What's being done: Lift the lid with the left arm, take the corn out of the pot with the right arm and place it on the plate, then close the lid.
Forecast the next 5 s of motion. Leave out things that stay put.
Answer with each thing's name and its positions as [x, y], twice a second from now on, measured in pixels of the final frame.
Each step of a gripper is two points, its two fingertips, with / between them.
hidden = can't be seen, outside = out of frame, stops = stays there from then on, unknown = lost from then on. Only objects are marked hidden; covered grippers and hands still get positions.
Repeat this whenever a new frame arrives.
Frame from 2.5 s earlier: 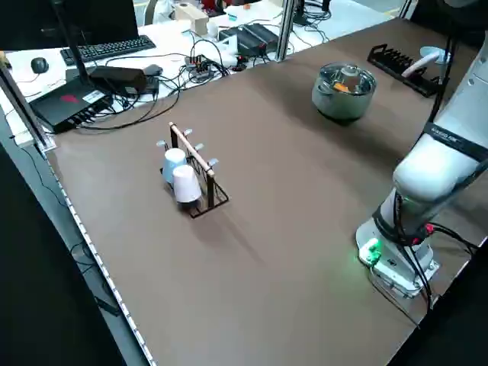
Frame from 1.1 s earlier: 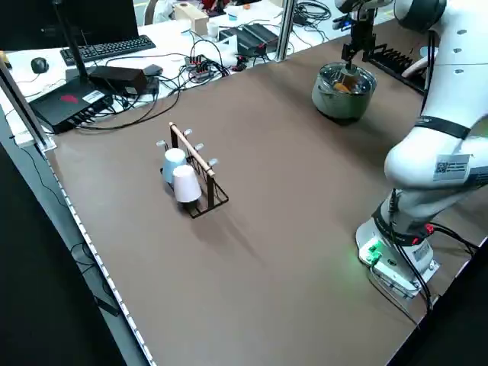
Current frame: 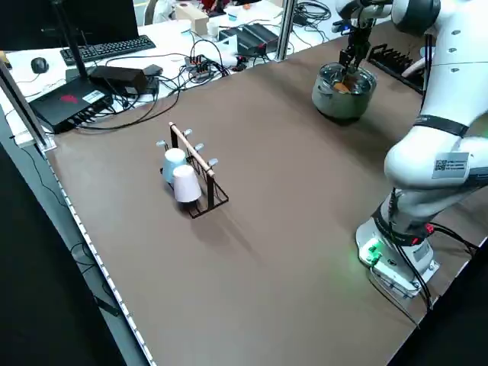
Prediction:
glass pot lid: [347, 79] [338, 71] [329, 64] [311, 63] [284, 71] [281, 73] [278, 75] stops
left gripper: [345, 69]/[355, 70] [336, 62]/[345, 63] [327, 55]/[335, 55] [308, 53]/[316, 53] [280, 59]/[289, 60] [276, 61]/[286, 62] [273, 64]/[283, 63] stops
right gripper: outside outside outside outside outside outside outside [349, 71]/[363, 69] [344, 82]/[357, 83] [341, 91]/[352, 92] [341, 92]/[351, 93]

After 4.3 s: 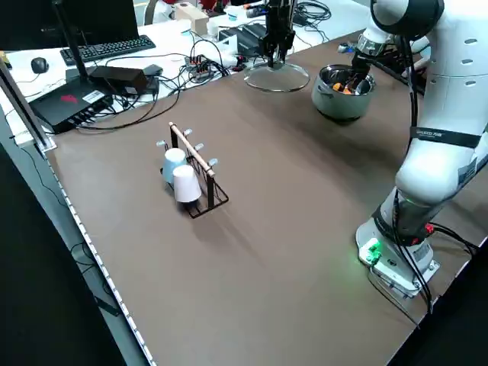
glass pot lid: [277, 77] [277, 77] [277, 77] [292, 74] [312, 71] [329, 70] [338, 73] [348, 76] stops
orange-yellow toy corn: [342, 89] [342, 89] [343, 90] [349, 70] [357, 43] [363, 25] hidden hidden hidden [435, 51] [435, 51]
left gripper: [271, 66]/[281, 65] [271, 66]/[281, 65] [271, 66]/[281, 65] [287, 63]/[297, 63] [309, 60]/[318, 60] [327, 59]/[335, 59] [337, 63]/[345, 63] [347, 67]/[355, 66] [345, 67]/[355, 65] [342, 66]/[354, 64] [329, 55]/[345, 53]
right gripper: [341, 90]/[353, 91] [341, 92]/[351, 93] [341, 92]/[350, 91] [346, 73]/[356, 69] [354, 49]/[364, 41] [366, 33]/[378, 24] [390, 35]/[401, 27] [414, 36]/[425, 30] [422, 44]/[432, 37] [428, 52]/[439, 45] outside

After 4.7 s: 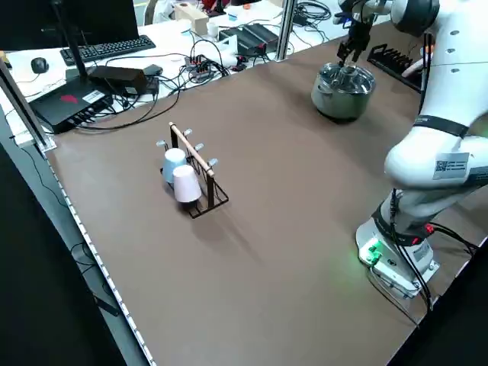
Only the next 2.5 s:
left gripper: [341, 66]/[354, 63] [319, 46]/[337, 44] [297, 26]/[321, 25] [293, 21]/[318, 19] [292, 19]/[317, 16] [291, 16]/[316, 13]

